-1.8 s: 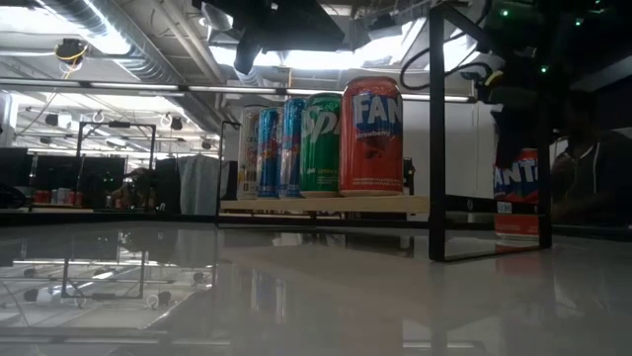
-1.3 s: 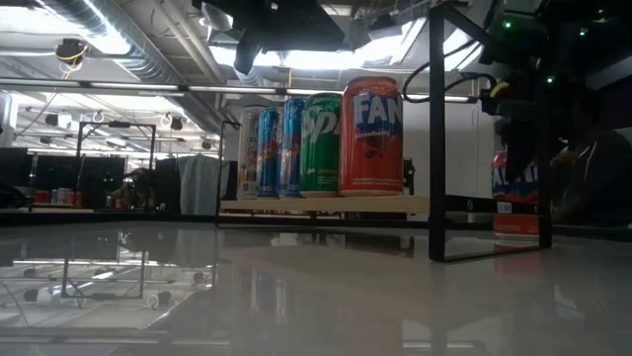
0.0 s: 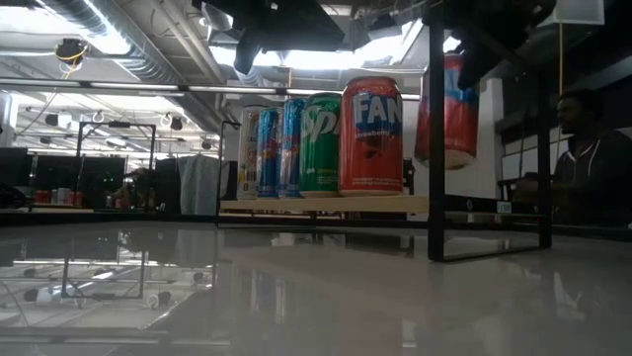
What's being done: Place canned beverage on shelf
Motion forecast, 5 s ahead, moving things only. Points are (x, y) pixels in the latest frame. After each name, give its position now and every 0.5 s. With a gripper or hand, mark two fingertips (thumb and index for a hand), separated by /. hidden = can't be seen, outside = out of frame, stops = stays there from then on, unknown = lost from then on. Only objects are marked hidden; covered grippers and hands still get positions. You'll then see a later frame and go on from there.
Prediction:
red Fanta can: (447, 112) (446, 137) (444, 137) (440, 138) (438, 141) (435, 142) (427, 143) stops
human hand: outside outside outside outside (594, 155)/(593, 139) (581, 78)/(593, 62) (562, 90)/(569, 73) outside outside (599, 121)/(604, 102) outside
robot's left gripper: (338, 46)/(342, 40) (338, 46)/(342, 40) (338, 46)/(342, 40) (338, 46)/(342, 40) (338, 46)/(342, 40) (338, 46)/(342, 40) (338, 46)/(342, 40) (338, 47)/(342, 41) (339, 51)/(343, 45) (336, 67)/(354, 41) (307, 41)/(324, 1)
robot's right gripper: (455, 88)/(435, 107) (457, 118)/(430, 130) (457, 120)/(429, 132) (454, 114)/(419, 131) (458, 99)/(423, 117) (469, 103)/(434, 118) (448, 114)/(420, 123) (450, 117)/(421, 125) (468, 99)/(436, 110) (474, 82)/(442, 95) (473, 81)/(441, 95)

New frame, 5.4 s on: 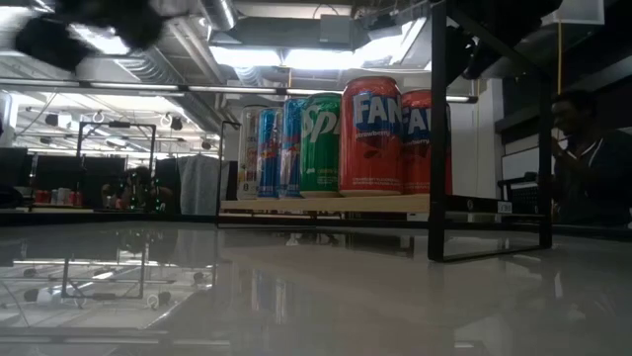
slim white Celsius can: hidden hidden hidden hidden hidden hidden (59, 158) (177, 131) (218, 96) (257, 62) (296, 28)
robot's left gripper: (102, 85)/(141, 48) outside outside outside outside outside (46, 191)/(84, 179) (188, 107)/(208, 89) (227, 67)/(244, 51) (270, 1)/outside outside
robot's right gripper: (468, 79)/(437, 93) (465, 77)/(434, 92) (465, 77)/(435, 92) (466, 77)/(435, 92) (466, 77)/(435, 92) (466, 77)/(435, 92) (463, 76)/(433, 91) (439, 62)/(414, 79) outside/(374, 30) outside/(341, 2) outside/(319, 7)

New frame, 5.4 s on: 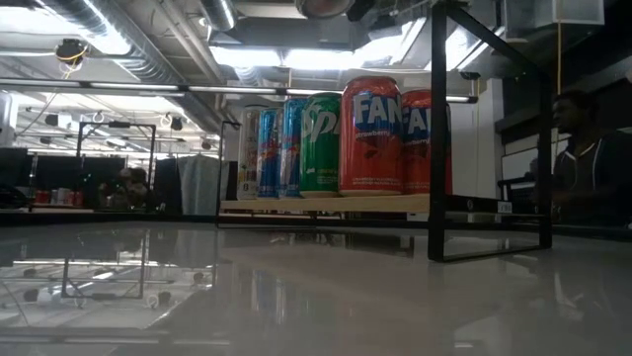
slim white Celsius can: (327, 1) (329, 2) (328, 5) (323, 11) (319, 18) stops
robot's right gripper: outside outside outside/(296, 0) outside/(298, 19) (299, 26)/(310, 42) (302, 31)/(316, 45) stops

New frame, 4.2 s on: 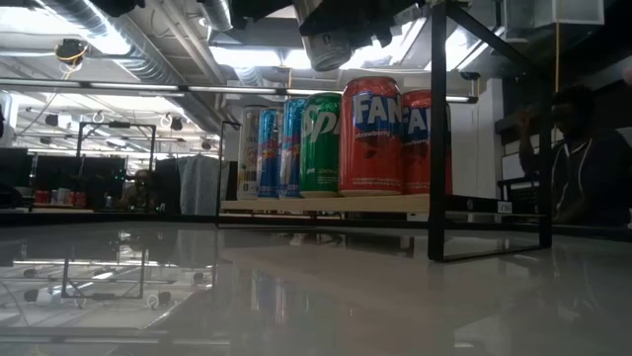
robot's left gripper: outside outside (306, 2)/outside (308, 6)/outside (311, 4)/outside (313, 1)/outside (312, 2)/outside (312, 3)/outside (318, 10)/outside (321, 13)/outside (322, 17)/outside
robot's right gripper: (303, 32)/(317, 46) (303, 32)/(317, 46) (298, 19)/(313, 35) (295, 12)/(310, 29) (296, 13)/(311, 30) (296, 14)/(311, 31) (294, 14)/(311, 34) (317, 13)/(332, 40) outside outside outside

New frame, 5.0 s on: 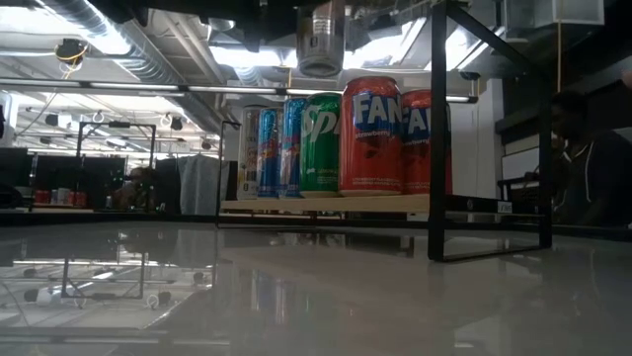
slim white Celsius can: (321, 28) (321, 27) (321, 28) (320, 31) (327, 33) (344, 38) (359, 50) (361, 75) hidden hidden hidden
robot's left gripper: (322, 17)/outside (323, 16)/outside (323, 17)/outside (323, 20)/(330, 0) (322, 19)/outside (318, 25)/outside (290, 15)/outside (271, 29)/(289, 10) (278, 41)/(292, 20) stops
robot's right gripper: outside outside outside outside outside outside outside/(344, 11) (345, 70)/(346, 77) (319, 111)/(321, 116) (307, 121)/(310, 127) (299, 121)/(301, 126)

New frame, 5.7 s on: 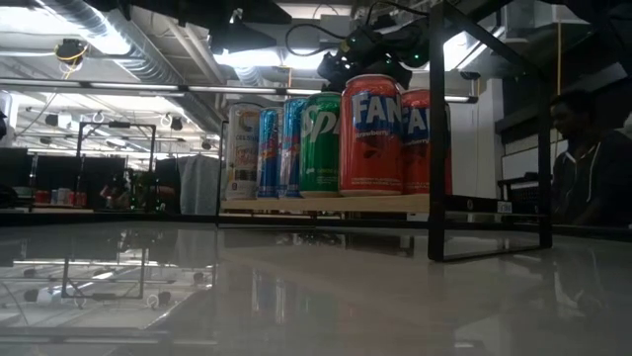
robot's left gripper: (277, 42)/(292, 21) (277, 42)/(292, 21) (280, 48)/(291, 25) (283, 40)/(291, 13) (286, 15)/outside outside stops
robot's right gripper: (300, 122)/(303, 129) (301, 106)/(304, 114) (335, 35)/(334, 55) outside/(414, 1) outside outside outside outside outside outside outside

